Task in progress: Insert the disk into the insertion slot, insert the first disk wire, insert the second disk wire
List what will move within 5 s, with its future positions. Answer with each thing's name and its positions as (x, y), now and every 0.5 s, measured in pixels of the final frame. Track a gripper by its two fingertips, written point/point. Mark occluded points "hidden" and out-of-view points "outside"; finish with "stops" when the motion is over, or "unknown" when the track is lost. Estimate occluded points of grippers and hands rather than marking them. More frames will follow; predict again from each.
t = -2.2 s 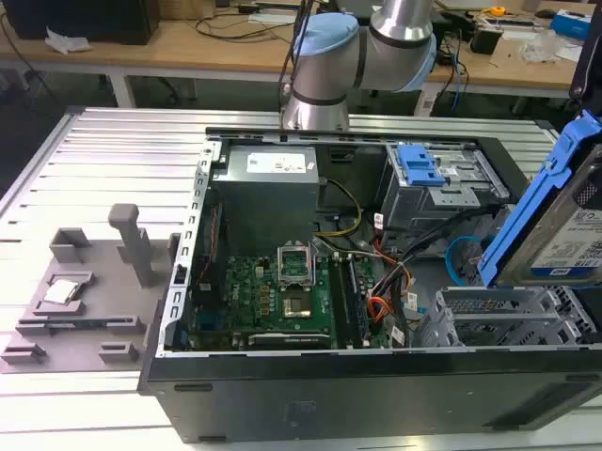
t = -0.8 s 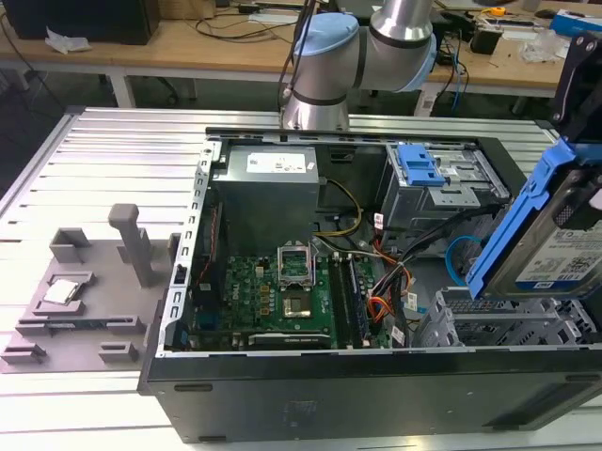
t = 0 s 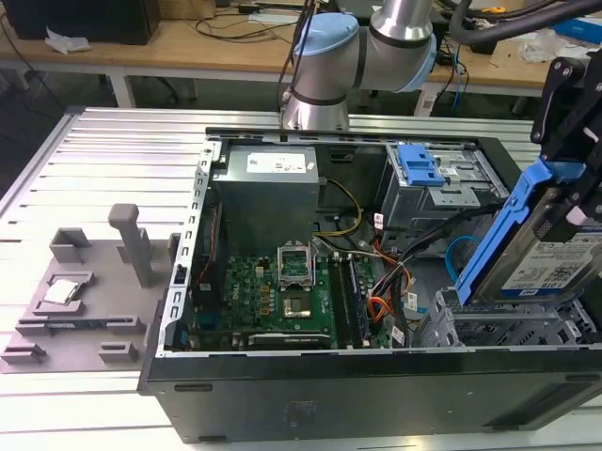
hard disk in blue caddy: (557, 240) (547, 244) (542, 246) (538, 249) (533, 252) (528, 257) (522, 263) (517, 270) (511, 278) (505, 286) (498, 295)
gripper: (526, 209)/(542, 235) (520, 214)/(535, 239) (515, 214)/(530, 239) (512, 218)/(527, 243) (509, 221)/(524, 246) (503, 231)/(516, 256) (499, 236)/(512, 260) (497, 239)/(510, 264) (494, 244)/(506, 268) stops

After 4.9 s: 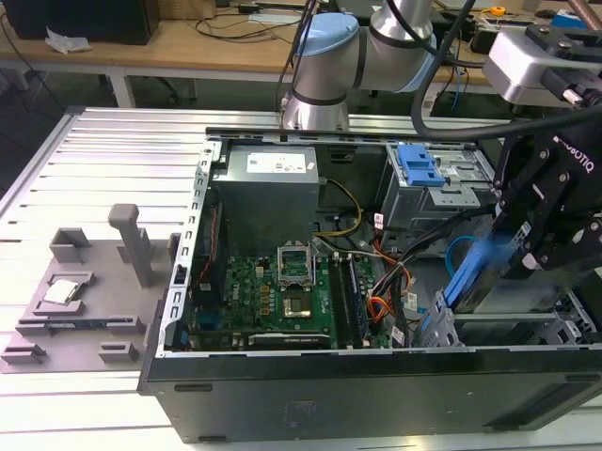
hard disk in blue caddy: (500, 292) (489, 308) (478, 324) stops
gripper: (492, 241)/(508, 272) (495, 247)/(504, 266) (499, 256)/(500, 257) (505, 258)/(505, 258) (527, 257)/(527, 258) (522, 254)/(522, 254) (519, 252)/(519, 253) (516, 248)/(521, 258) (510, 245)/(518, 261) (503, 250)/(511, 266) (502, 253)/(509, 269)

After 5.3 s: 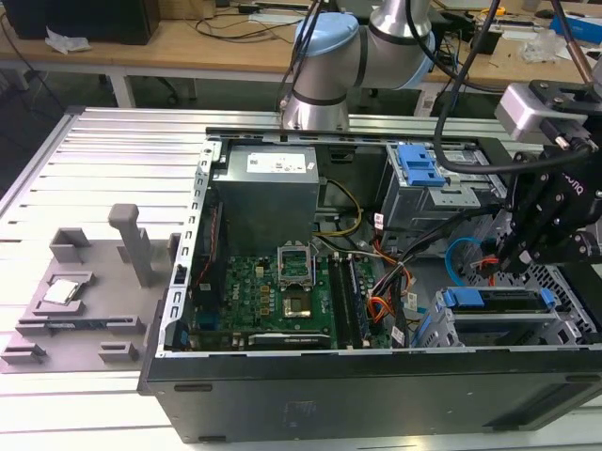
red multicolored disk power wire: (490, 265) (493, 270) (496, 274) (498, 277) stops
gripper: (503, 256)/(508, 266) (505, 260)/(508, 266) (515, 276)/(518, 282) (514, 279)/(517, 286) (513, 280)/(516, 287) (513, 280)/(516, 286) (513, 281)/(516, 287) (513, 284)/(516, 290) (513, 284)/(516, 290) (518, 273)/(524, 286) (534, 260)/(537, 267)

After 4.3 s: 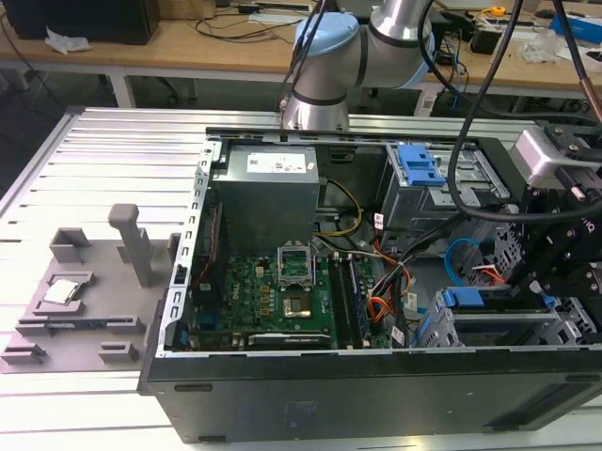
gripper: (513, 279)/(519, 292) (527, 264)/(533, 275) (542, 255)/(542, 256) (543, 254)/(543, 255) (540, 249)/(546, 259) (535, 243)/(545, 261) (502, 231)/(510, 247) (486, 231)/(493, 246) (479, 234)/(487, 249) (474, 236)/(482, 251) (477, 242)/(480, 247)

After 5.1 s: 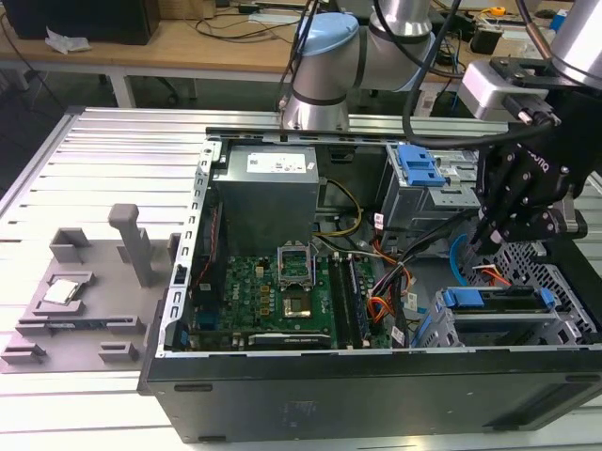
blue disk data wire: (461, 253) (461, 254) (464, 259) (468, 263) (473, 265) stops
gripper: (477, 242)/(480, 247) (477, 243)/(480, 248) (483, 261)/(486, 266) (493, 272)/(496, 278) (499, 280)/(502, 286) (498, 282)/(501, 288) (497, 281)/(500, 286) (497, 282)/(500, 288) (496, 286)/(498, 292) (494, 284)/(500, 295) (508, 266)/(515, 278)

